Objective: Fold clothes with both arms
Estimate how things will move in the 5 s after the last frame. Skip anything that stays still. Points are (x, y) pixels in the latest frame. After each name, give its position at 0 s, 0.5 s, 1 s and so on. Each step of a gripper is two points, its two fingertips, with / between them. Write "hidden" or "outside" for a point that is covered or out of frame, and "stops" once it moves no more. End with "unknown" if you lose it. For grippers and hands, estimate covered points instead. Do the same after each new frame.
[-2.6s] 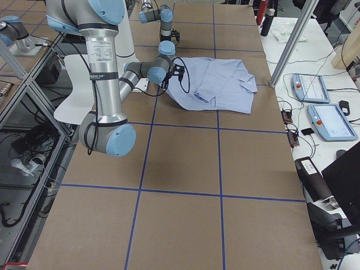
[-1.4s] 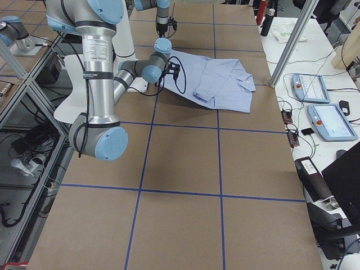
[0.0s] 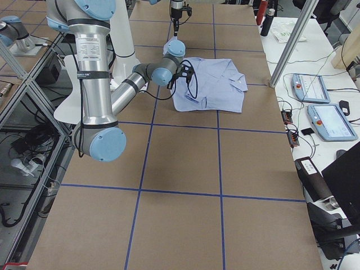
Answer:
light blue shirt: (207, 83) (210, 83) (213, 83) (215, 83) (217, 82) (218, 82) stops
robot's left gripper: (175, 36)/(175, 36) (186, 37)/(186, 37) (194, 38)/(194, 38) (208, 36)/(208, 36) (220, 41)/(220, 41) (230, 44)/(230, 44) (232, 47)/(232, 47) (232, 50)/(232, 50) (232, 50)/(232, 50) (231, 47)/(234, 50) (229, 41)/(234, 46)
robot's right gripper: (171, 87)/(171, 88) (189, 87)/(189, 87) (203, 82)/(203, 83) (218, 81)/(218, 82) (229, 83)/(229, 83) (236, 88)/(236, 88) (238, 94)/(238, 94) (237, 98)/(237, 98) (236, 99)/(236, 99) (238, 94)/(236, 103) (226, 91)/(224, 102)

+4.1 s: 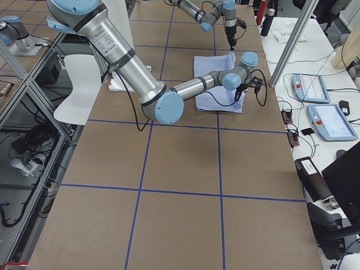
light blue shirt: (219, 83) (219, 83) (220, 83) (220, 84) (220, 84) (220, 84) (220, 84) (215, 90) (202, 94) (188, 98) (174, 102)
robot's left gripper: (232, 50)/(232, 51) (231, 46)/(234, 49) (229, 40)/(233, 44) (227, 37)/(232, 41) (226, 36)/(231, 40) (226, 36)/(231, 40) (225, 35)/(230, 39) (225, 35)/(230, 39) (224, 34)/(229, 38) (222, 35)/(227, 39) (216, 39)/(220, 42)
robot's right gripper: (237, 99)/(236, 100) (238, 92)/(235, 102) (220, 92)/(217, 103) (206, 98)/(204, 110) (201, 100)/(199, 111) (199, 103)/(197, 111) (197, 108)/(197, 109) (187, 108)/(187, 108) (163, 108)/(163, 108) (136, 103)/(136, 103) (129, 97)/(128, 100)

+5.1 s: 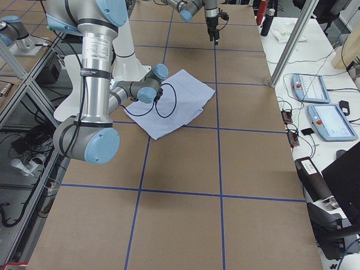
light blue shirt: (170, 103) (170, 103) (170, 103) (170, 103) (170, 103) (170, 103) (172, 103) (175, 102) (181, 98) (194, 90) (201, 88)
robot's left gripper: (211, 42)/(215, 45) (187, 57)/(192, 61) (184, 65)/(189, 70) (181, 68)/(185, 73) (179, 70)/(183, 75) (181, 70)/(184, 74) (182, 71)/(183, 73) (183, 71)/(183, 72) (198, 66)/(198, 66) (219, 62)/(219, 63) (233, 65)/(233, 65)
robot's right gripper: (136, 94)/(133, 100) (173, 78)/(168, 90) (187, 71)/(182, 84) (189, 70)/(184, 83) (189, 70)/(184, 83) (189, 70)/(184, 83) (189, 71)/(184, 84) (189, 71)/(184, 84) (191, 70)/(186, 84) (194, 71)/(188, 84) (194, 71)/(189, 84)

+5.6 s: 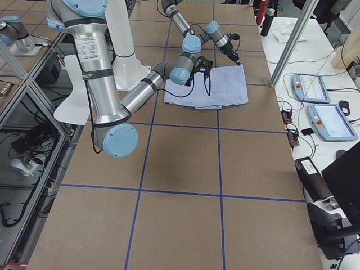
robot's left gripper: (240, 65)/(240, 65) (237, 63)/(239, 64) (219, 58)/(223, 60) (193, 58)/(198, 60) (170, 66)/(175, 69) (166, 70)/(171, 72) (167, 72)/(170, 73) (168, 72)/(170, 73) (172, 71)/(172, 71) (173, 69)/(173, 69) (174, 68)/(175, 68)
robot's right gripper: (194, 71)/(189, 85) (195, 71)/(190, 84) (197, 69)/(192, 83) (200, 72)/(196, 85) (201, 72)/(196, 85) (201, 72)/(196, 85) (201, 72)/(196, 85) (201, 72)/(196, 86) (199, 73)/(194, 86) (191, 78)/(187, 90) (178, 86)/(174, 97)

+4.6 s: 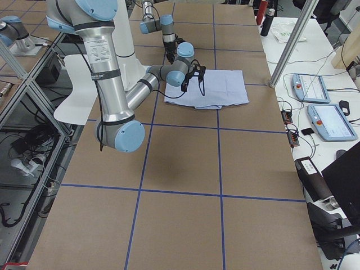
robot's right gripper: (189, 79)/(185, 91) (177, 87)/(172, 97) (167, 93)/(163, 102) (166, 94)/(161, 103) (166, 96)/(161, 105) (166, 97)/(162, 105) (167, 99)/(164, 104) (168, 99)/(166, 103) (168, 99)/(167, 102) (170, 98)/(169, 98) (169, 92)/(169, 92)

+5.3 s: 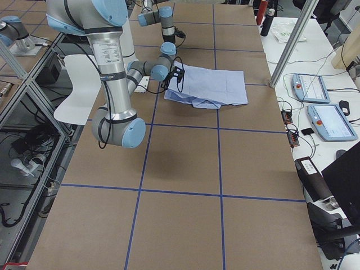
robot's right gripper: (166, 89)/(166, 90) (164, 89)/(164, 90) (168, 87)/(164, 93) (170, 87)/(162, 95) stops

